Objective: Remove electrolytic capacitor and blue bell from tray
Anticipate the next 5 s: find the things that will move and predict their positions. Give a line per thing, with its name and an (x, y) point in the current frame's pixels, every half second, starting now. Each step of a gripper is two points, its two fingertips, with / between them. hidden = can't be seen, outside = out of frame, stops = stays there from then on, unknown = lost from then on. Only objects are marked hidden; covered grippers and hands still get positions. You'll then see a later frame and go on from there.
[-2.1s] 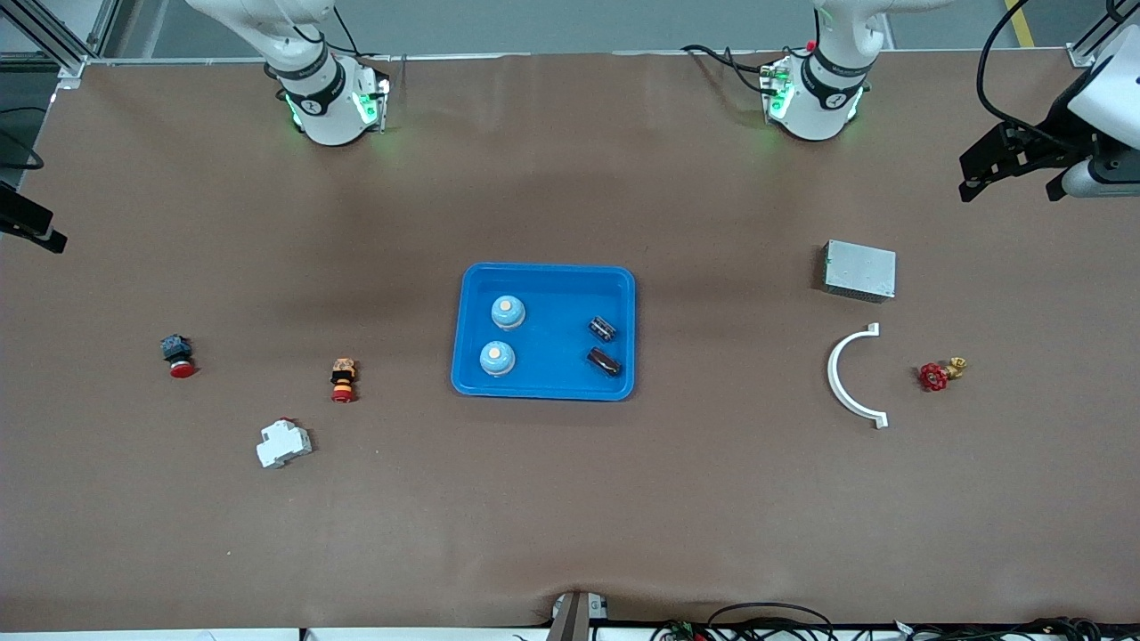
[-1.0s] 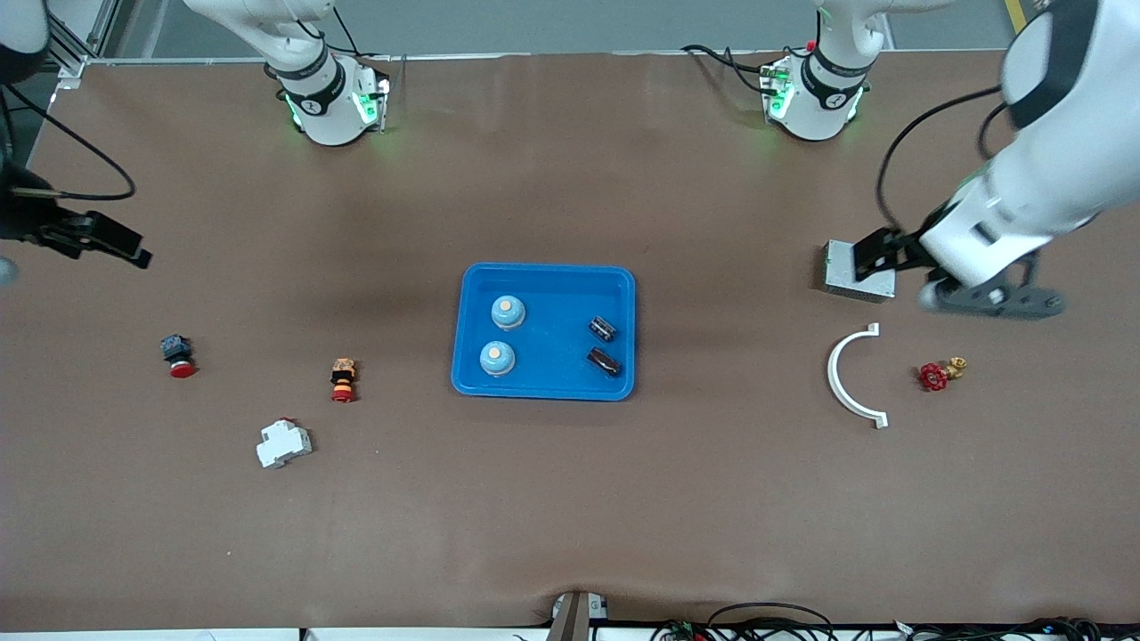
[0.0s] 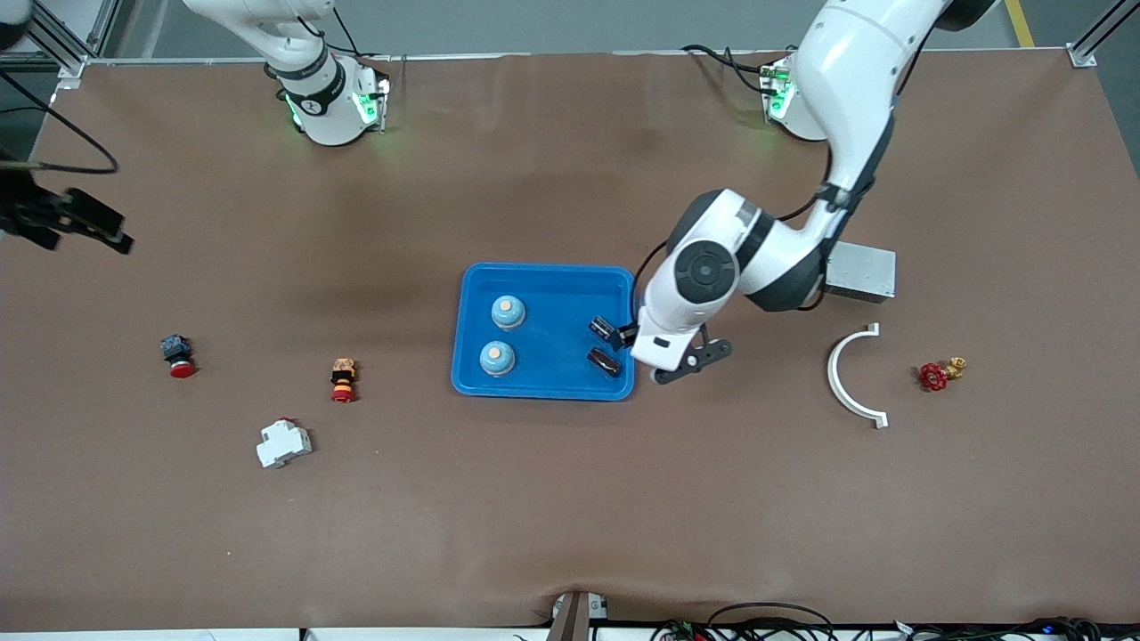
blue bell: (497, 358) (497, 358) (497, 358) (497, 358) (497, 358) (497, 358) (495, 357) (487, 353) (445, 358) (340, 378) (239, 393)
dark cylindrical electrolytic capacitor: (602, 328) hidden hidden hidden hidden hidden hidden hidden hidden hidden (796, 383)
robot's left gripper: (625, 342)/(670, 323) (588, 343)/(623, 319) (587, 336)/(616, 315) (595, 334)/(608, 324) (615, 332)/(629, 321) (709, 366)/(723, 354) (799, 378)/(813, 367) (800, 393)/(814, 384) (788, 385)/(803, 378) (773, 402)/(813, 380) (679, 397)/(715, 365)
robot's right gripper: (65, 246)/(132, 250) (16, 216)/(87, 223) (263, 260)/(318, 278) (431, 301)/(476, 322) (471, 336)/(512, 357) (477, 346)/(516, 366) (483, 351)/(511, 366) (482, 342)/(509, 357) (445, 335)/(477, 348) (328, 372)/(364, 374) (205, 399)/(241, 390)

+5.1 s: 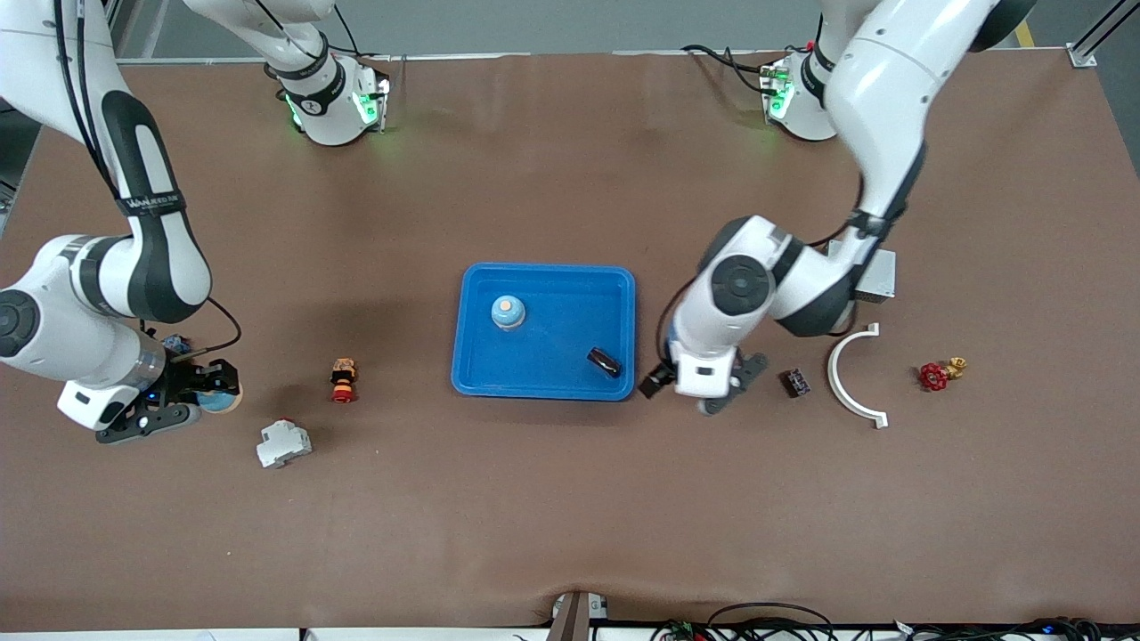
blue bell: (217, 395) (258, 374) stops
robot's left gripper: (652, 389)/(688, 358) (596, 381)/(626, 350) (589, 377)/(615, 350) (590, 372)/(609, 353) (602, 366)/(612, 355) (670, 381)/(682, 370) (789, 392)/(802, 380) (876, 395)/(889, 383) (905, 388)/(919, 378) (883, 382)/(895, 374) (887, 378)/(899, 369)
robot's right gripper: (200, 400)/(235, 390) (238, 379)/(269, 369) (239, 372)/(269, 363) (243, 371)/(272, 362) (237, 372)/(276, 361) (246, 362)/(297, 356) (350, 334)/(399, 340) (445, 312)/(490, 323) (477, 293)/(520, 306) (486, 291)/(526, 305) (490, 304)/(530, 319)

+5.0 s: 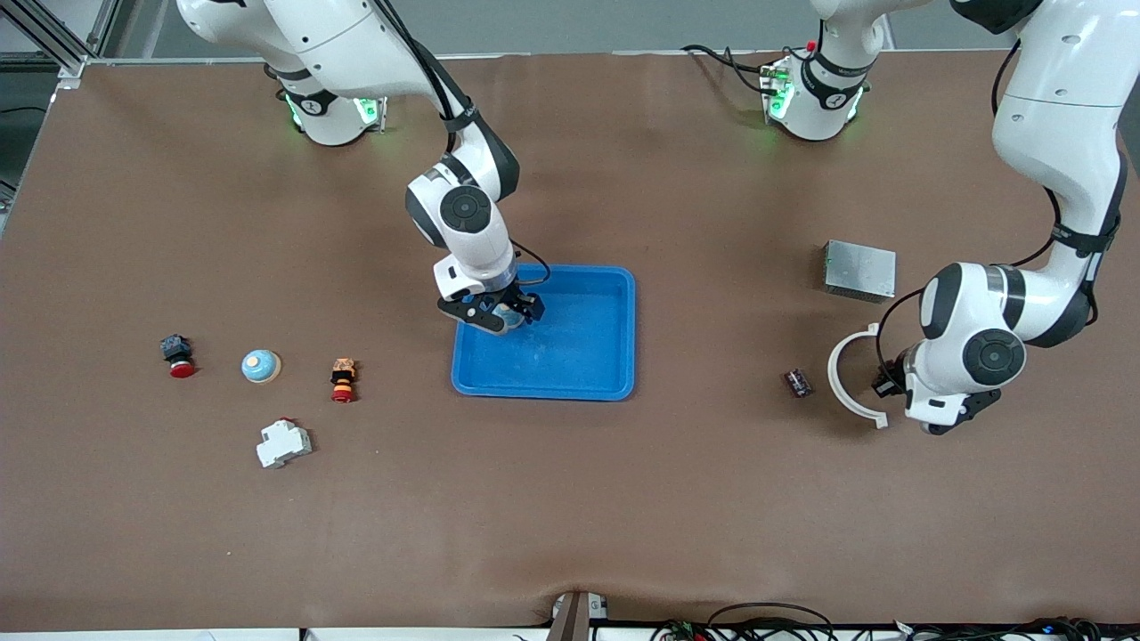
blue bell: (508, 312) (508, 312) (489, 319) (467, 328) (347, 363) (252, 390) (192, 415) (189, 429) stops
robot's left gripper: (885, 378)/(897, 370) (884, 380)/(896, 371) (878, 384)/(898, 370) (892, 398)/(937, 368) (927, 390)/(989, 368) (982, 340)/(1062, 331) (1021, 316)/(1097, 306) (1003, 266)/(1077, 257) (993, 237)/(1066, 228) (983, 233)/(1057, 227) (980, 232)/(1054, 226)
robot's right gripper: (489, 303)/(529, 318) (492, 307)/(531, 322) (500, 308)/(528, 318) (458, 318)/(489, 327) (330, 358)/(366, 357) (190, 389)/(226, 377) (173, 426)/(205, 410) (170, 437)/(202, 421) (168, 438)/(199, 423) (153, 448)/(200, 426) (126, 445)/(177, 428)

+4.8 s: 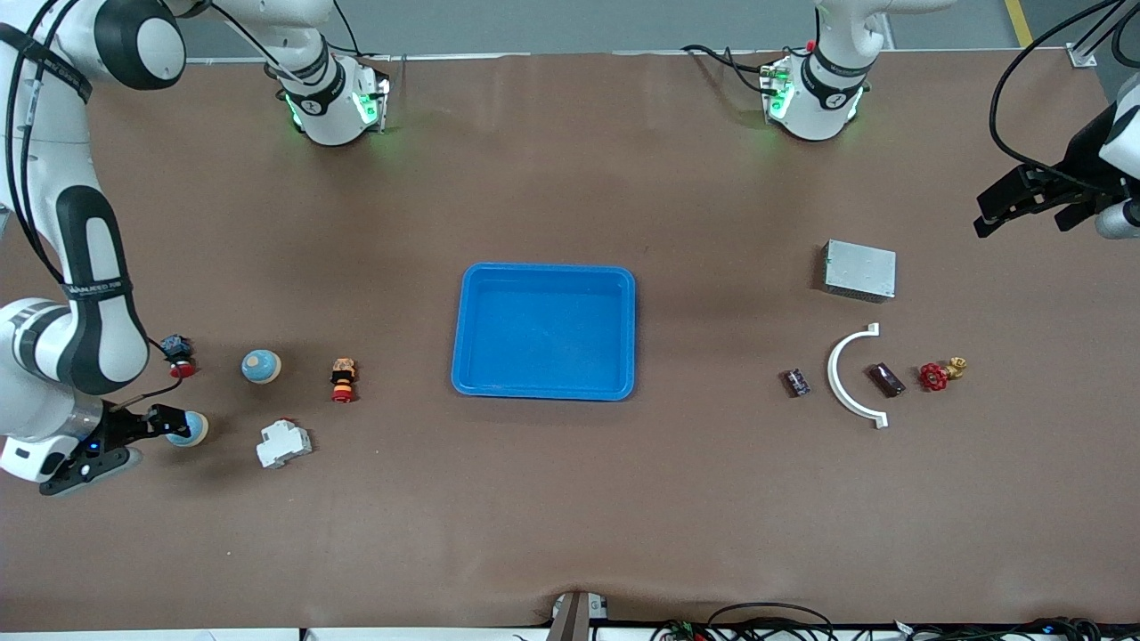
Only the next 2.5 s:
robot's right gripper: (135, 454)/(185, 433) (102, 425)/(158, 416) (114, 374)/(171, 376) (94, 316)/(155, 321) (64, 254)/(129, 258) (28, 216)/(104, 222)

